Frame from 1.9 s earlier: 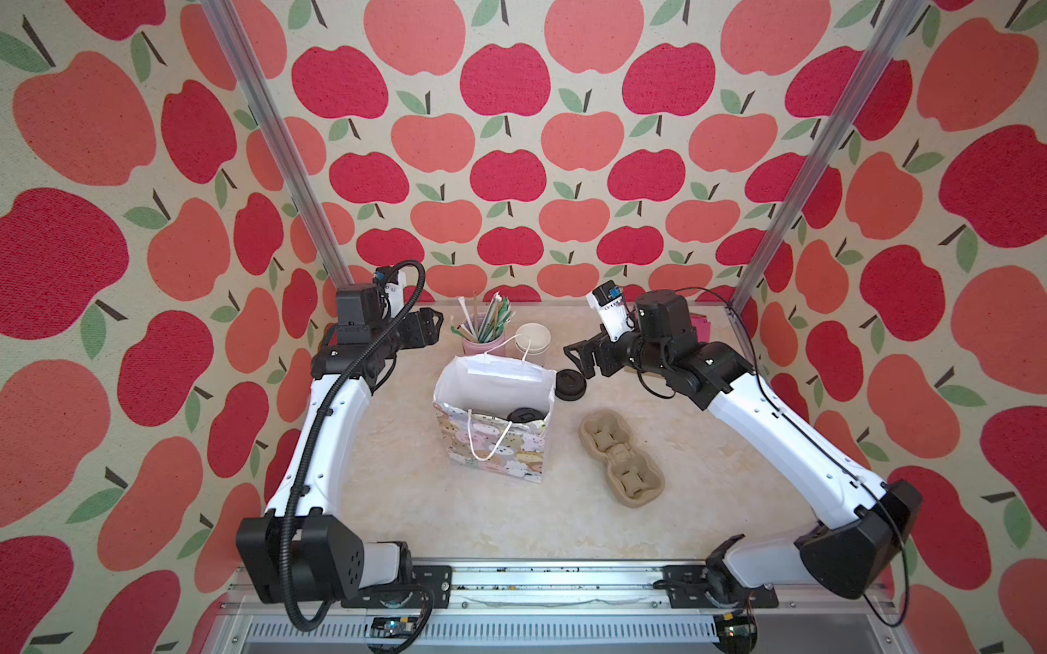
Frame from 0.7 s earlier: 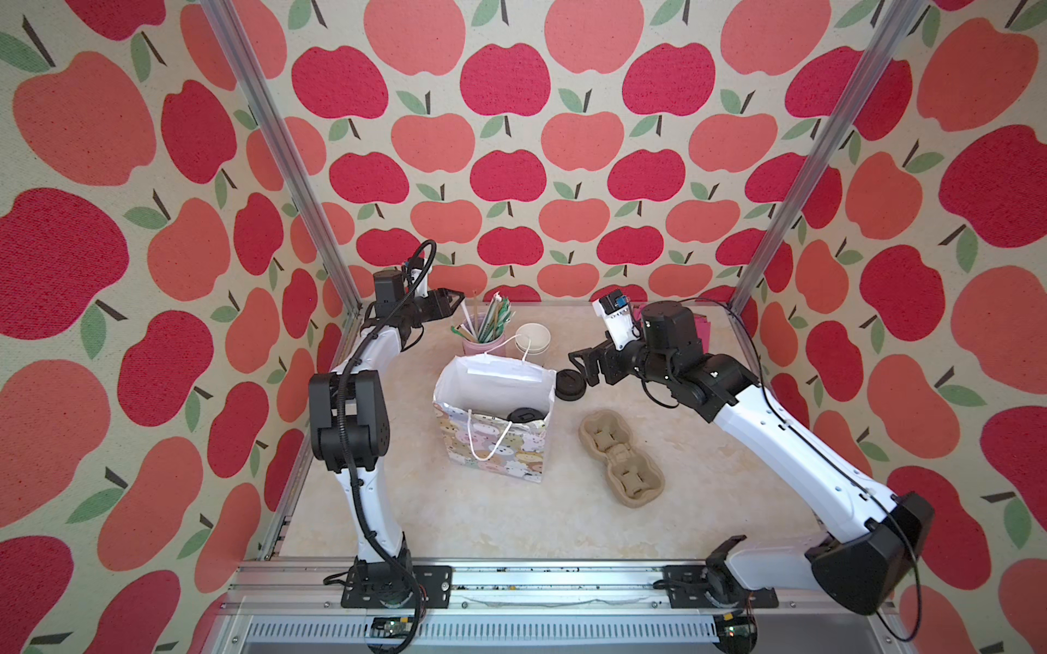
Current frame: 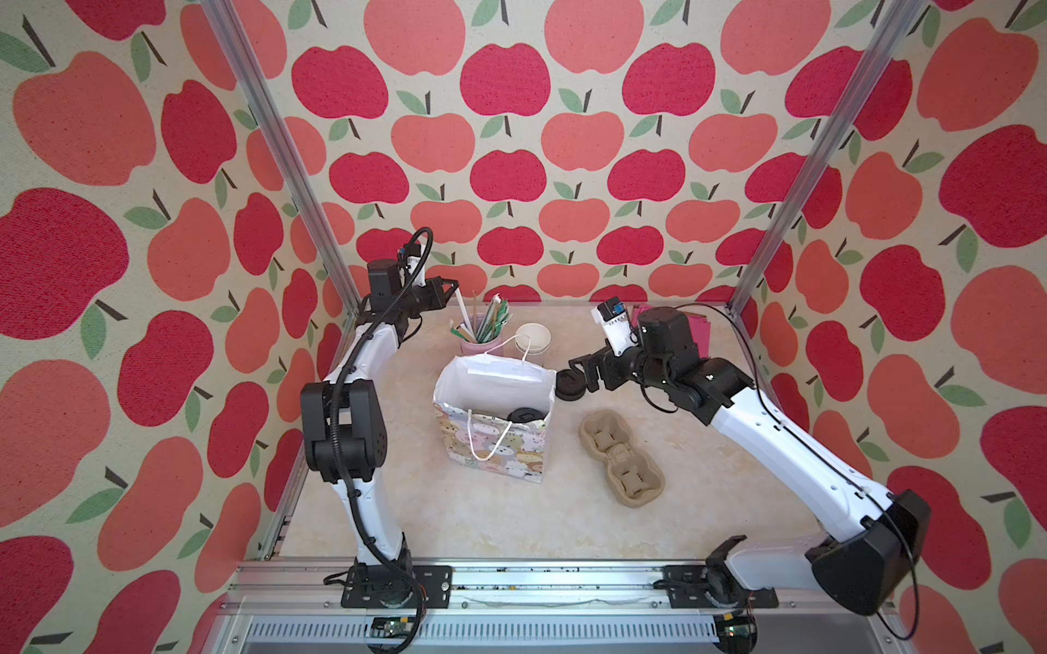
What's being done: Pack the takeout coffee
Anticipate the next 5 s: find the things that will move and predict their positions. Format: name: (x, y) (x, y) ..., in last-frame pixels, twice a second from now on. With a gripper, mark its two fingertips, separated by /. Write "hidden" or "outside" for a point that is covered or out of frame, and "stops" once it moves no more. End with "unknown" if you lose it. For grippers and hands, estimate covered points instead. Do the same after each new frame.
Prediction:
white wrapped straw: (465, 312) (458, 296) (456, 271) (463, 313) (470, 354) (479, 385) (489, 398) stops
robot's left gripper: (456, 283)/(457, 282) (454, 253)/(456, 253) (440, 222)/(441, 222) (444, 259)/(446, 260) (461, 319)/(463, 319) (459, 332)/(472, 335) (455, 329)/(482, 336) (472, 331)/(505, 345) (474, 338)/(508, 353) stops
robot's right gripper: (571, 363)/(605, 343) (572, 366)/(606, 346) (572, 366)/(606, 346) (571, 363)/(606, 343) (572, 359)/(607, 340) (573, 359)/(610, 339) (605, 346)/(645, 335) (690, 348)/(727, 363) (709, 365)/(719, 382) (697, 366)/(700, 379) (699, 368)/(700, 372)

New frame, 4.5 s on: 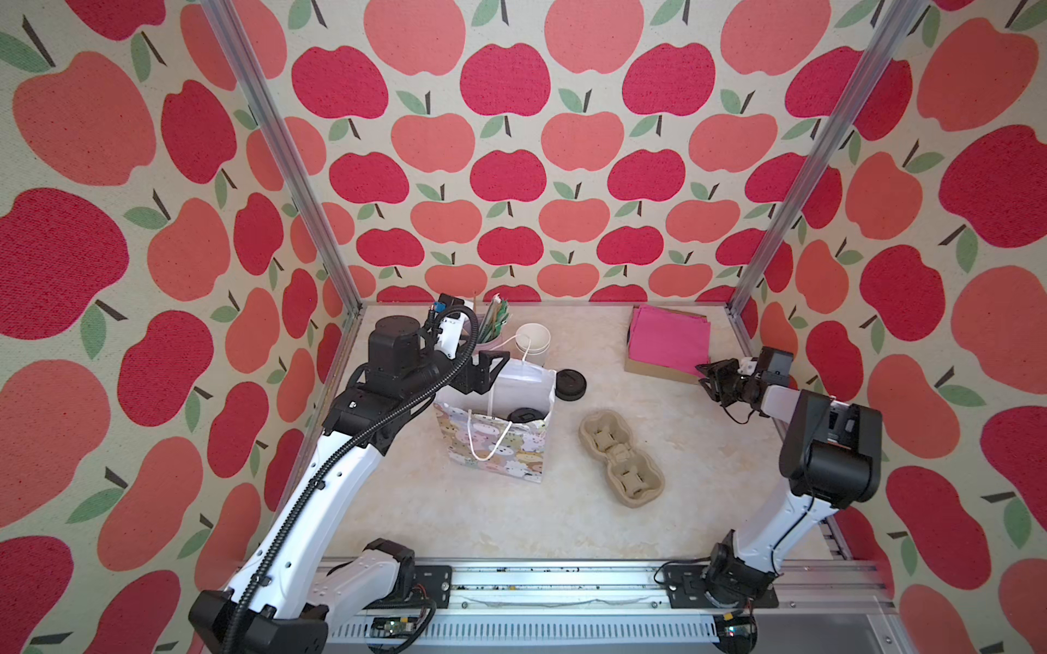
robot's right gripper: (697, 366)/(700, 379) (699, 368)/(700, 372) (704, 368)/(704, 369) (719, 358)/(719, 358) (696, 349)/(696, 349) (664, 351)/(665, 351) (651, 361)/(655, 361) (650, 343)/(670, 350) (637, 365)/(668, 348) (650, 376)/(664, 351) (658, 372)/(664, 357)

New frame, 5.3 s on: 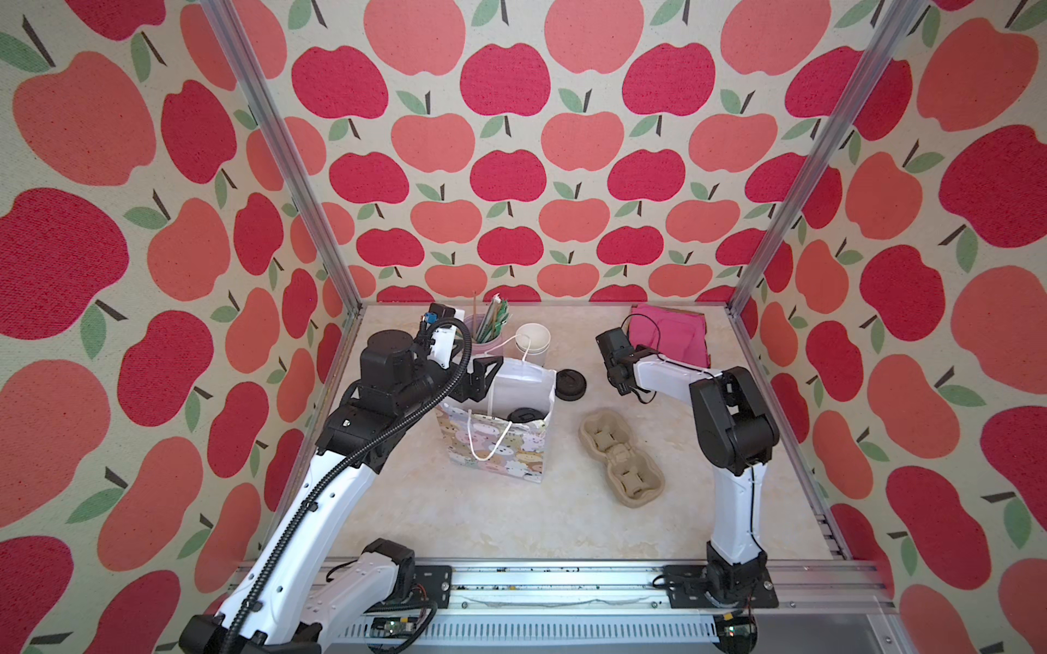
pink napkin: (667, 335) (667, 335) (665, 333) (645, 326) (605, 309) (579, 312) (550, 326) (529, 354) (515, 377) (505, 388) (500, 395)
robot's left gripper: (464, 343)/(502, 359) (463, 343)/(501, 360) (462, 345)/(500, 361) (462, 345)/(499, 362) (461, 344)/(500, 362) (456, 343)/(497, 360) (443, 343)/(487, 359) (432, 340)/(478, 356) (429, 342)/(476, 357) stops
robot's right gripper: (661, 366)/(664, 359) (665, 361)/(665, 360) (682, 324)/(683, 323) (673, 313)/(674, 312) (650, 297)/(651, 296) (625, 295)/(626, 294) (599, 310)/(600, 309) (569, 341)/(569, 340) (551, 360)/(551, 359) (528, 371)/(529, 370) (512, 382)/(512, 381)

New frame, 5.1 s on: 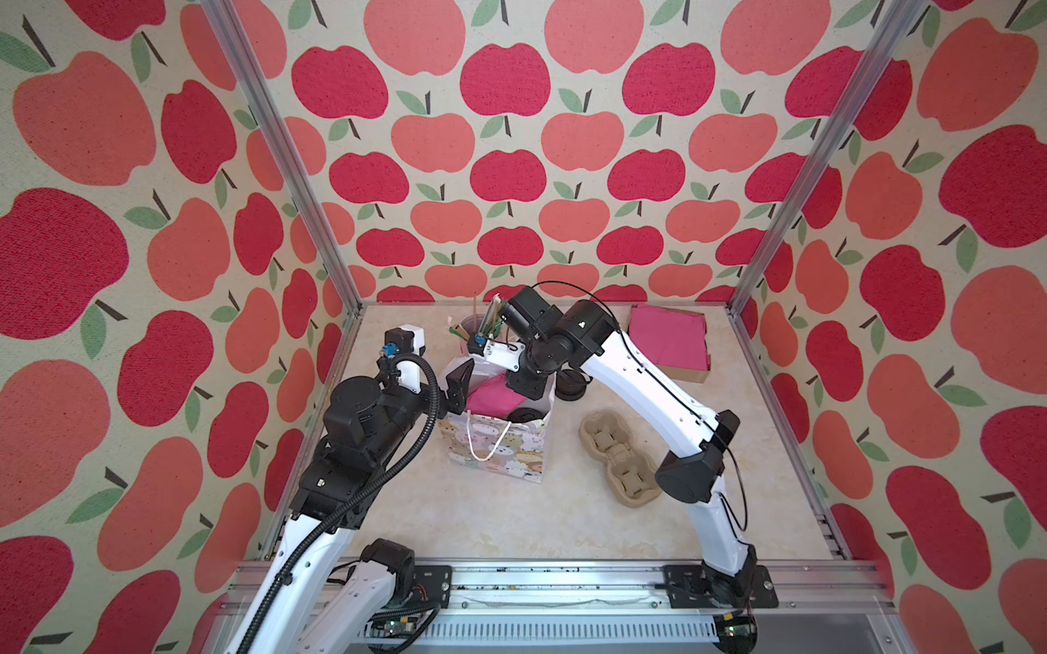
robot's left gripper: (425, 347)/(472, 361) (418, 347)/(466, 360) (406, 347)/(457, 357) (355, 358)/(406, 347) (344, 393)/(383, 369) (351, 414)/(385, 387) (349, 426)/(382, 399) (354, 414)/(392, 395) (376, 411)/(416, 402) (377, 396)/(416, 387) (377, 398)/(417, 390)
robot's right gripper: (511, 383)/(511, 382) (498, 386)/(500, 379) (493, 361)/(499, 348) (579, 334)/(621, 302) (674, 341)/(722, 341) (679, 370)/(721, 376) (681, 387)/(722, 393) (672, 385)/(712, 386) stops

